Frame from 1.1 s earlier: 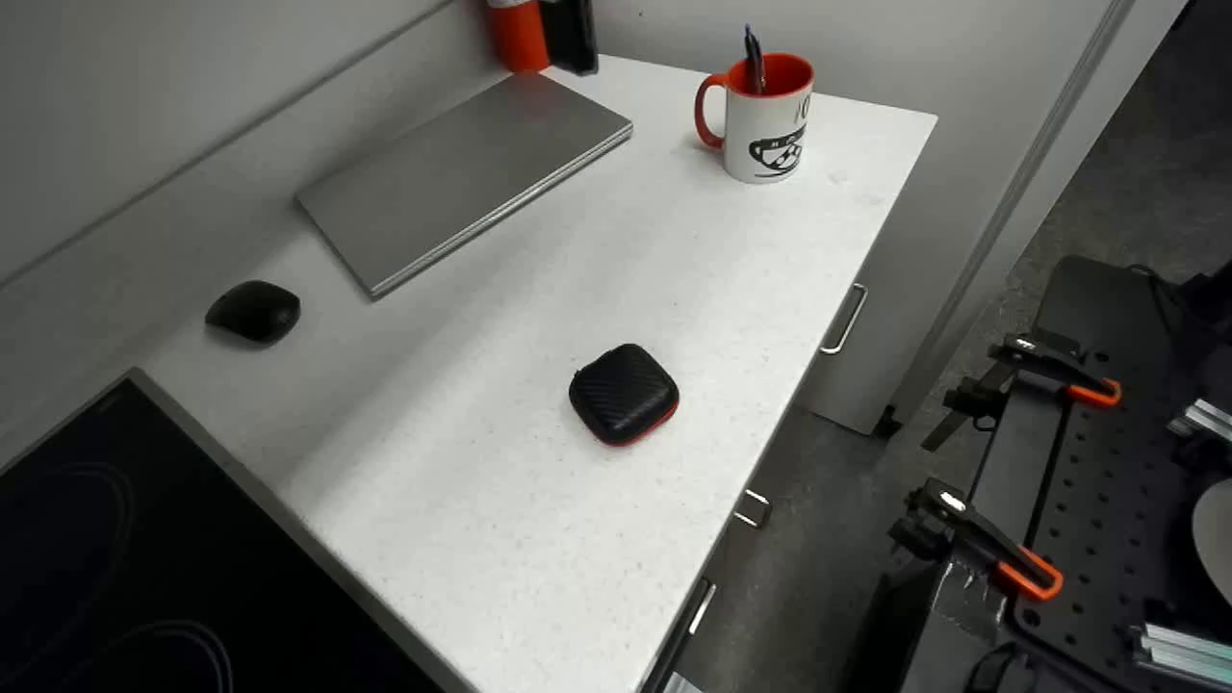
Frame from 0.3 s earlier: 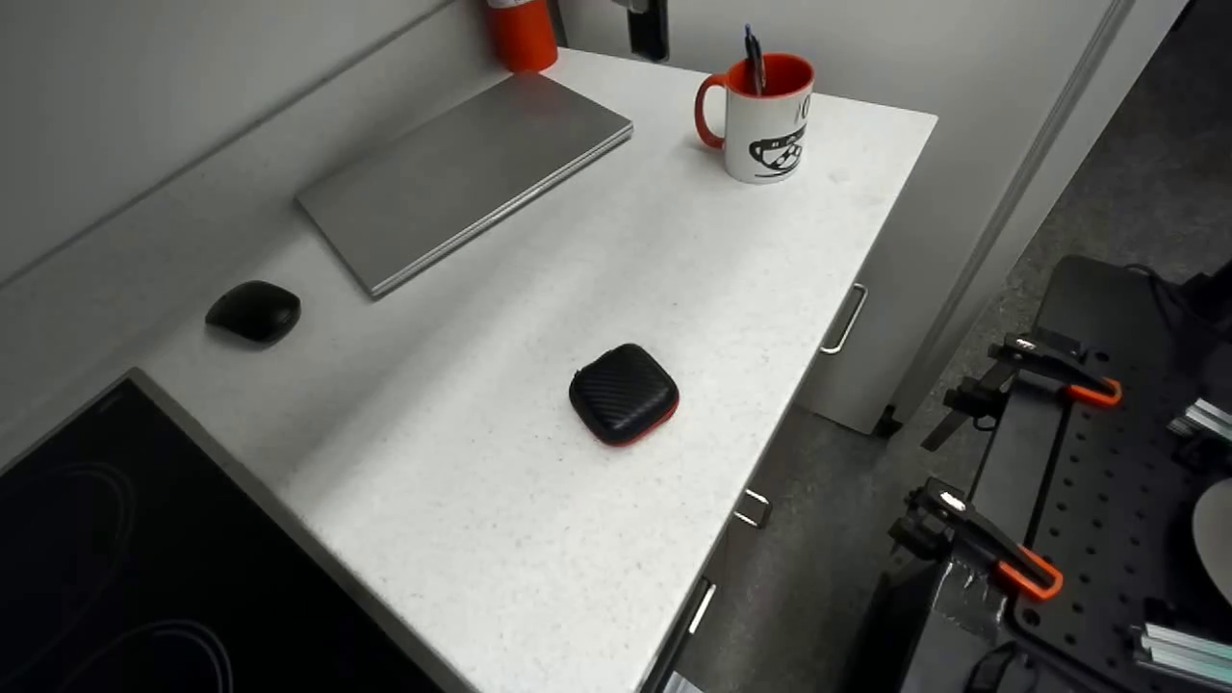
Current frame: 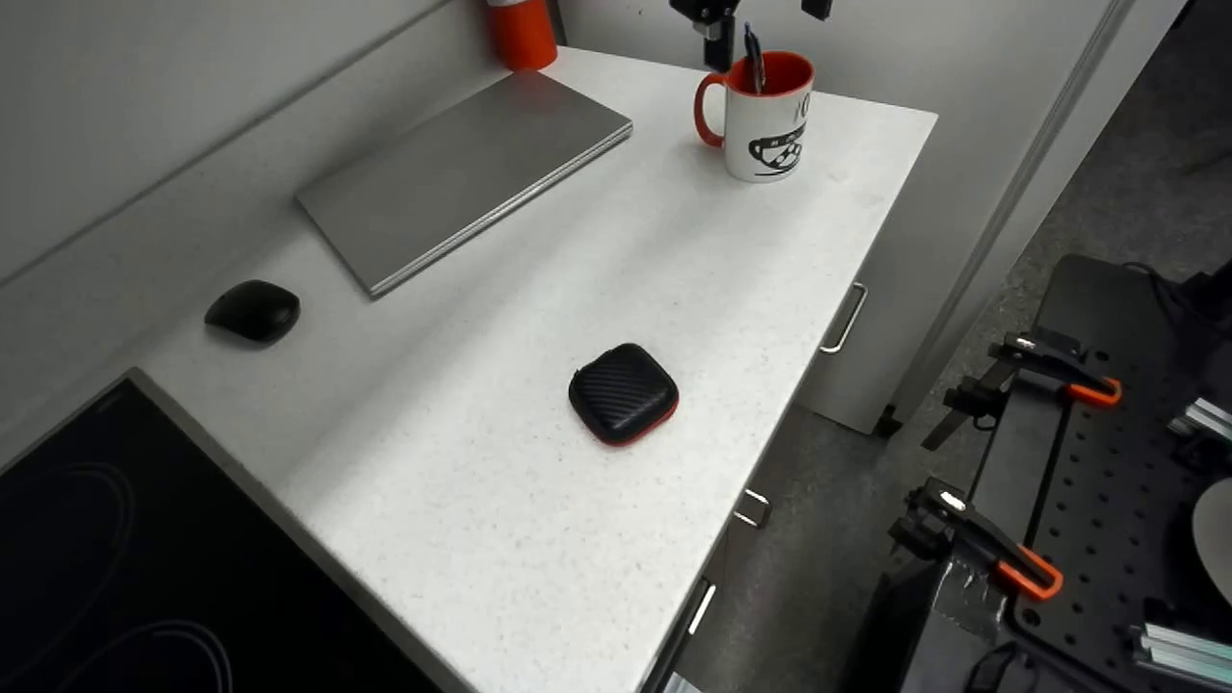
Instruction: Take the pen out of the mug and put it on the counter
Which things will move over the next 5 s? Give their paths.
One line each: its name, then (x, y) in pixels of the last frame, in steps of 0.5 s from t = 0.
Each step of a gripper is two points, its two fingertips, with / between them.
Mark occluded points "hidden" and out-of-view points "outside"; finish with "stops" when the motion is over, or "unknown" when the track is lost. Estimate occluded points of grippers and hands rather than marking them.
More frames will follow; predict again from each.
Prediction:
black ballpoint pen: (758, 96) (758, 96) (758, 96) (758, 96) (758, 96) (758, 96) (758, 96) (758, 96) (757, 83) (753, 34) (726, 49)
black robot gripper: (718, 69)/(816, 19) (741, 88)/(836, 41) (741, 83)/(837, 42) (723, 61)/(820, 40) (700, 47)/(794, 40) (701, 46)/(785, 42) (718, 51)/(787, 47) (741, 55)/(770, 52) (750, 39)/(763, 36) (748, 0)/(761, 0) (712, 24)/(726, 21)

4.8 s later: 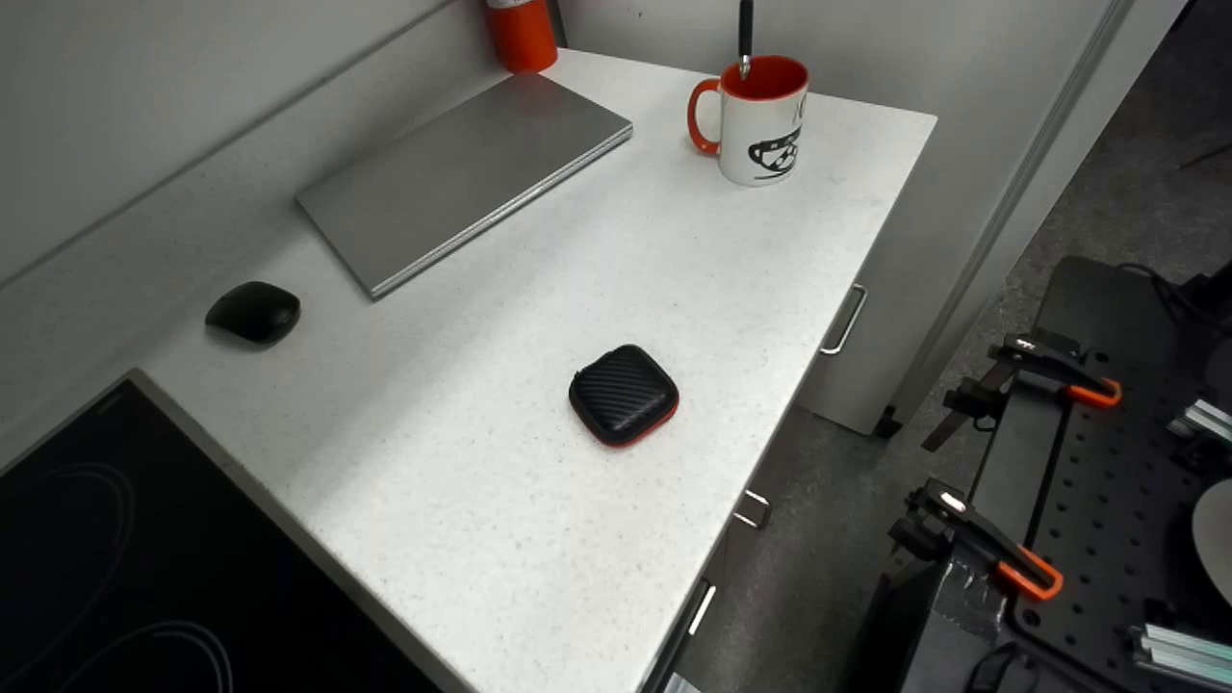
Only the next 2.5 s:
black ballpoint pen: (747, 4) (695, 116) (688, 193) (679, 222) (670, 214) (659, 210)
black robot gripper: (739, 0)/(753, 0) (671, 60)/(686, 52) (650, 152)/(667, 142) (633, 192)/(648, 181) (626, 193)/(641, 181) (600, 187)/(637, 163)

